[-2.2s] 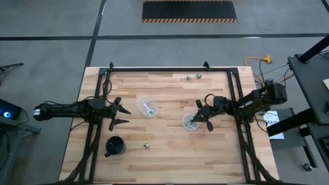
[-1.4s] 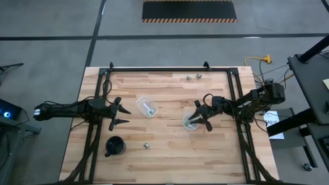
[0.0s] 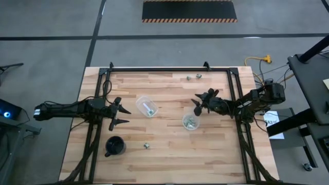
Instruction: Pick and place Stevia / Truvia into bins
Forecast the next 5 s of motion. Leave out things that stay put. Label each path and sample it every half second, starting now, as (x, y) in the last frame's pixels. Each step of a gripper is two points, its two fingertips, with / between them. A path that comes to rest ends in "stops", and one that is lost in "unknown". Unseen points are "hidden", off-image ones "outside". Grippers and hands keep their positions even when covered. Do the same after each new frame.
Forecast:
small metal fastener: (198, 76) (198, 76) (198, 76) hidden hidden hidden hidden (185, 91) (178, 93) (165, 98) (153, 103)
robot's right gripper: (191, 99)/(194, 95) (199, 87)/(203, 85) (196, 82)/(199, 80) (199, 76)/(202, 75) (197, 77)/(201, 76) (197, 78)/(199, 77) (201, 78)/(201, 78) (186, 87)/(186, 87) (177, 93)/(177, 93) (163, 100)/(163, 100) (151, 103)/(151, 103)

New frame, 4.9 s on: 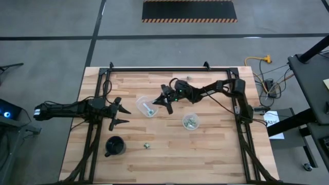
small metal fastener: (153, 102) (150, 107) (150, 111) stops
robot's right gripper: (153, 102)/(153, 102) (148, 107)/(148, 106) (148, 110)/(147, 105) (153, 108)/(153, 102) (163, 97)/(166, 92) (170, 94)/(174, 89) (177, 90)/(182, 85) (181, 87)/(186, 83) (188, 82)/(194, 79) (187, 80)/(193, 77) (189, 77)/(195, 75)

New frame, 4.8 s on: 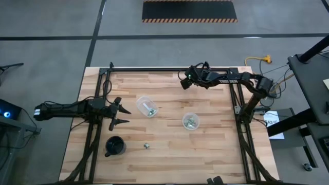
small metal fastener: hidden hidden hidden hidden hidden hidden hidden (156, 100) (154, 97) (149, 100) (145, 102)
robot's right gripper: (188, 78)/(193, 76) (189, 78)/(194, 75) (186, 79)/(191, 77) (186, 79)/(192, 77) (189, 79)/(190, 79) (184, 81)/(184, 81) (161, 99)/(161, 99) (155, 99)/(155, 99) (154, 96)/(154, 96) (148, 100)/(148, 100) (144, 101)/(144, 101)

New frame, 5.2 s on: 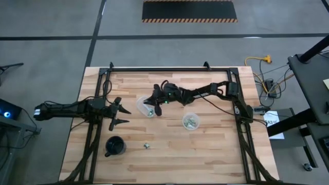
robot's left gripper: (131, 114)/(129, 121) (131, 114)/(129, 121) (131, 114)/(129, 121) (131, 114)/(129, 121) (131, 114)/(129, 121) (131, 114)/(129, 121) (131, 114)/(129, 121) (131, 114)/(130, 120) (131, 102)/(132, 108) stops
robot's right gripper: (144, 102)/(144, 101) (144, 103)/(144, 102) (144, 105)/(145, 100) (144, 106)/(145, 100) (146, 121)/(145, 114) (150, 134)/(148, 126) (166, 128)/(163, 119) (182, 121)/(179, 112) (195, 123)/(192, 114) (200, 123)/(197, 114) (203, 122)/(200, 113)

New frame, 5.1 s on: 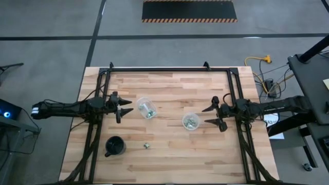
robot's left gripper: (132, 103)/(133, 109) (133, 103)/(134, 108) (135, 105)/(137, 110) (140, 121)/(138, 127) (146, 133)/(143, 139) (149, 136)/(146, 143) (149, 139)/(147, 146) (149, 141)/(146, 147) (147, 147)/(147, 147) (156, 139)/(156, 139) (159, 118)/(159, 118)

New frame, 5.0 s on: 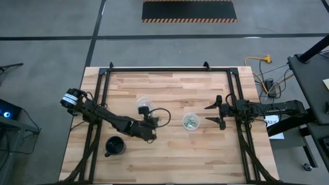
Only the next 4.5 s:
robot's left gripper: (159, 118)/(159, 118) (151, 109)/(151, 109) (150, 108)/(150, 109) (150, 107)/(151, 109) (151, 108)/(152, 110) (159, 114)/(159, 115) (151, 111)/(151, 113) (139, 114)/(139, 116) (134, 112)/(134, 114) (126, 111)/(125, 113)

